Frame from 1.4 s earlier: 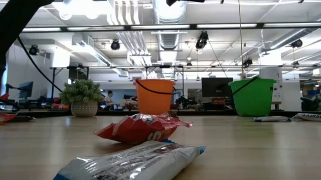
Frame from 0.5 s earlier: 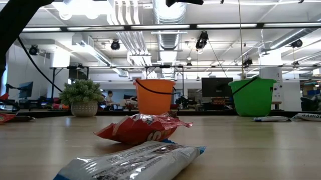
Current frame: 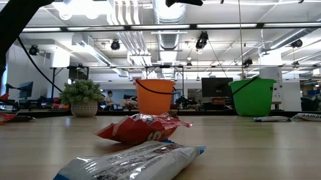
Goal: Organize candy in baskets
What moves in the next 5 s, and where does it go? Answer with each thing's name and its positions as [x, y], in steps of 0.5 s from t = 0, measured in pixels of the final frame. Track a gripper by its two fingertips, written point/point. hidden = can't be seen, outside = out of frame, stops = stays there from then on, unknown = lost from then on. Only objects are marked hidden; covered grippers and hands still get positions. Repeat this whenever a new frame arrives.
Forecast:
robot's left gripper: [202, 3]/outside [198, 9]/[200, 5] [194, 9]/[197, 5] [190, 7]/[192, 3] [186, 5]/[188, 1] [185, 3]/outside [183, 5]/[185, 1] [183, 5]/[185, 2] [181, 7]/[183, 4] [178, 1]/outside [163, 1]/outside
robot's right gripper: outside [232, 5]/[233, 6] [239, 14]/[239, 15] [246, 0]/[247, 1] outside outside outside outside outside outside outside

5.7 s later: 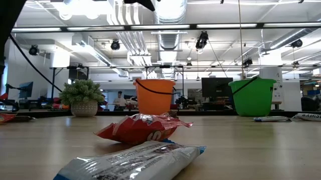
robot's left gripper: [154, 10]/[159, 1] [141, 12]/[143, 2] [129, 39]/[125, 32] [126, 61]/[118, 55] [132, 73]/[122, 66] [132, 88]/[119, 82] [141, 100]/[126, 95] [145, 113]/[129, 109] [143, 123]/[128, 120] [140, 126]/[128, 124] [142, 127]/[128, 124]

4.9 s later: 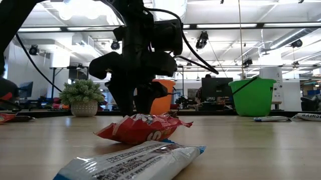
white and blue candy bar: hidden hidden hidden hidden [118, 118] [135, 91] [159, 51] [169, 31] [170, 28] [174, 28] [169, 34]
robot's left gripper: [141, 127]/[127, 124] [143, 133]/[130, 132] [141, 135]/[129, 133] [135, 135]/[128, 133] [115, 130]/[115, 130] [129, 97]/[129, 97] [160, 47]/[160, 47] [165, 33]/[165, 33] [167, 30]/[167, 30] [174, 27]/[174, 27] [167, 35]/[167, 35]
robot's right gripper: outside outside outside outside outside outside outside outside outside outside/[217, 0] [202, 9]/[208, 13]

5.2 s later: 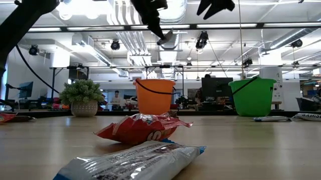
white and blue candy bar: [166, 38] [164, 39] [160, 44] [160, 44] [160, 44] [166, 39] [170, 35] [171, 34] [171, 33] stops
robot's left gripper: [163, 38]/[163, 38] [161, 39]/[161, 39] [158, 43]/[158, 43] [158, 44]/[158, 44] [159, 44]/[159, 44] [165, 39]/[165, 39] [169, 35]/[169, 35] [169, 35]/[169, 35] [169, 31]/[169, 31] stops
robot's right gripper: [198, 16]/[204, 20] [197, 33]/[201, 36] [191, 34]/[194, 39] [180, 32]/[182, 39] outside/[200, 6] [185, 23]/[188, 29] [176, 22]/[178, 29] [172, 25]/[175, 32] [173, 30]/[176, 36] [173, 32]/[175, 35] [173, 33]/[173, 33]

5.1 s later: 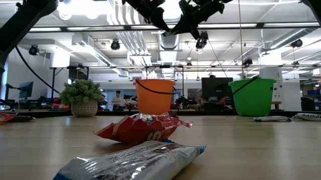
white and blue candy bar: [170, 32] [167, 31] [165, 30] [163, 33] [159, 40] [155, 48] hidden hidden hidden hidden hidden
robot's left gripper: [170, 30]/[170, 30] [165, 32]/[165, 32] [156, 34]/[156, 35] [148, 30]/[149, 31] [145, 25]/[146, 26] [143, 27]/[144, 28] [143, 28]/[143, 29] [146, 29]/[145, 30] [152, 28]/[151, 27] [149, 28]/[148, 24] [141, 25]/[140, 19]
robot's right gripper: [173, 33]/[173, 33] [171, 31]/[171, 32] [168, 27]/[168, 27] [166, 33]/[166, 33] [157, 43]/[158, 43] [155, 45]/[156, 47] [154, 43]/[156, 49] [170, 23]/[172, 29] [199, 24]/[203, 28] [214, 32]/[217, 36] [225, 29]/[226, 33]

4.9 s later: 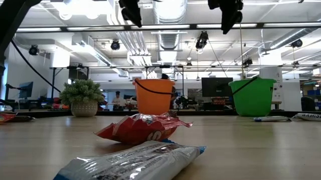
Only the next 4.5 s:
red Skittles packet: [142, 129] [142, 129] [142, 129] [142, 129] [142, 129] [142, 129] [142, 129] [142, 129] [140, 125] [137, 121]
robot's left gripper: [140, 26]/[140, 21] [143, 11]/[142, 2] outside [140, 6]/outside [142, 60]/[127, 46] [158, 71]/[146, 57] [136, 97]/[112, 89] [142, 108]/[114, 103] [141, 137]/[113, 141] [126, 136]/[118, 137]
robot's right gripper: [223, 30]/[225, 34] [227, 25]/[228, 29] [232, 19]/[232, 23] [234, 14]/[236, 19] [235, 10]/[237, 16] [237, 7]/[240, 13] [240, 2]/[243, 9] outside/[245, 6] stops

